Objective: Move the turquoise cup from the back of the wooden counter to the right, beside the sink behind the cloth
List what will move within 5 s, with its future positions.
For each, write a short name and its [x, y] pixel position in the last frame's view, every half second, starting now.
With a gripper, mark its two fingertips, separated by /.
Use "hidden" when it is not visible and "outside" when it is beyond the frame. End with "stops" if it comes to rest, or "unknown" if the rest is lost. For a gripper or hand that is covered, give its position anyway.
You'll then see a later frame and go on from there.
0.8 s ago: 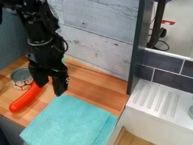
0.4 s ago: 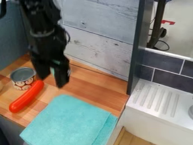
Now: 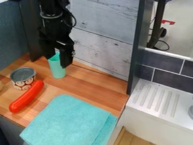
turquoise cup: [57, 65] [57, 65] [57, 65] [57, 65] [57, 65] [56, 65] [53, 67] [56, 58] [75, 71] [94, 85] [100, 88]
black robot gripper: [50, 58]/[65, 67] [53, 56]/[67, 64] [51, 55]/[64, 63] [52, 57]/[65, 65] [54, 59]/[68, 66] [55, 65]/[67, 71] [57, 70]/[60, 72] [60, 60]/[64, 63] [79, 75]/[82, 77] [97, 89]/[100, 92] [102, 93]/[108, 97]

